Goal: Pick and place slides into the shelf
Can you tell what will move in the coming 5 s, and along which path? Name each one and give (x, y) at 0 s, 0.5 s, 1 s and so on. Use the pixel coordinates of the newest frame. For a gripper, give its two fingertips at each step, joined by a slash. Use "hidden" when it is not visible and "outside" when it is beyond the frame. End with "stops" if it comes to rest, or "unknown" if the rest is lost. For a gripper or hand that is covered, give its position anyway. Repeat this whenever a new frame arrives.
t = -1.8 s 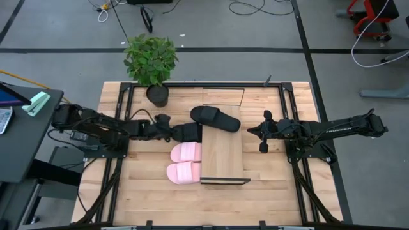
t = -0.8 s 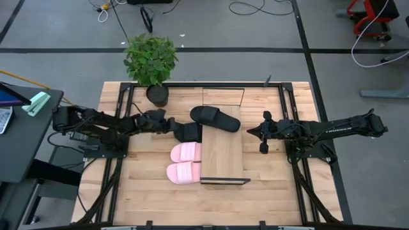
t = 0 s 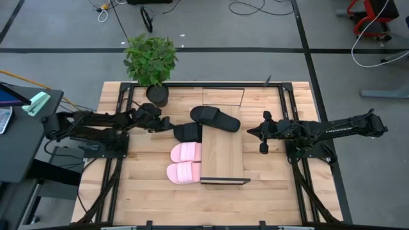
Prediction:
black slide sandal: (197, 132) (197, 132) (197, 132) (197, 132) (197, 132) (193, 131) (190, 130) (184, 129) (175, 129) (166, 129) (170, 123)
robot's left gripper: (171, 129)/(176, 127) (167, 130)/(173, 129) (170, 131)/(176, 130) (177, 131)/(182, 130) (178, 131)/(179, 131) (176, 131)/(177, 131) (172, 129)/(173, 128) (162, 128)/(163, 127) (149, 120)/(150, 120) (145, 123)/(146, 123) (148, 119)/(149, 119)

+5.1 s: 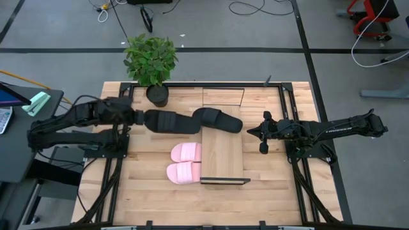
black slide sandal: (172, 122) (196, 128) (207, 132) (212, 130) (217, 129) (220, 128) (219, 130) stops
robot's left gripper: (150, 116)/(151, 116) (172, 124)/(173, 124) (185, 129)/(185, 128) (191, 130)/(192, 129) (196, 131)/(197, 130) (199, 124)/(200, 123) (198, 127)/(199, 126) (197, 126)/(198, 125) (196, 126)/(199, 124) (193, 127)/(198, 125) (192, 126)/(197, 124)

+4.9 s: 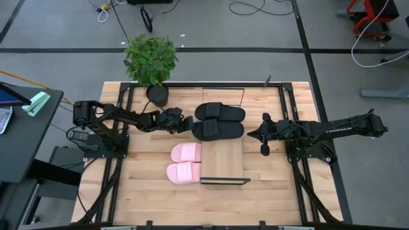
robot's left gripper: (193, 127)/(198, 125) (185, 127)/(190, 126) (183, 124)/(187, 122) (184, 123)/(188, 122) (191, 125)/(195, 124) (194, 124)/(198, 123) (192, 124)/(197, 122) (189, 123)/(195, 122) (184, 121)/(190, 121) (189, 122)/(193, 122) (191, 123)/(196, 122)

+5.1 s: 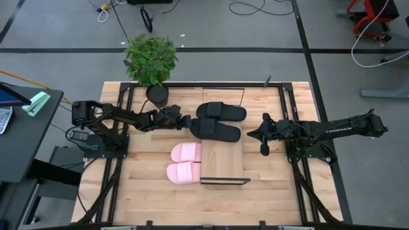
robot's left gripper: (192, 123)/(197, 122) (190, 123)/(196, 123) (188, 124)/(195, 124) (177, 124)/(182, 124) (170, 140)/(173, 139) (167, 151)/(171, 151) (167, 149)/(171, 148) (170, 150)/(175, 150) (175, 152)/(179, 151) (173, 159)/(178, 159) (174, 155)/(179, 154)

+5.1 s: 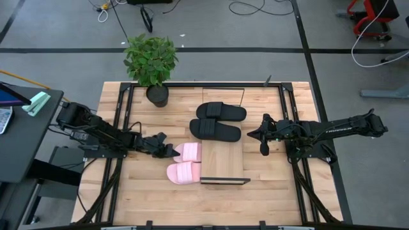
pink slide sandal: (196, 152) (197, 152) (197, 152) (186, 151) (171, 148) (175, 143) (179, 140) (189, 134) (203, 144) (209, 152) (216, 152)
robot's left gripper: (174, 154)/(179, 154) (175, 154)/(177, 154) (174, 157)/(175, 157) (163, 154)/(164, 154) (148, 148)/(149, 149) (153, 143)/(154, 143) (147, 140)/(148, 140) (162, 136)/(163, 136) (178, 148)/(178, 148) (187, 153)/(187, 153) (194, 155)/(194, 154)

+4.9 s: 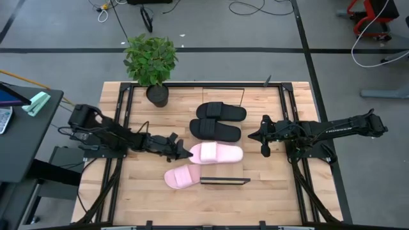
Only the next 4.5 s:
pink slide sandal: (215, 153) (218, 148) (218, 144) stops
robot's left gripper: (192, 155)/(193, 155) (196, 148)/(196, 148) (195, 144)/(196, 144) (195, 145)/(196, 144) (191, 147)/(195, 146) (191, 146)/(195, 145) (183, 145)/(186, 143) (169, 162)/(173, 161) (158, 175)/(162, 176) (162, 172)/(167, 173)

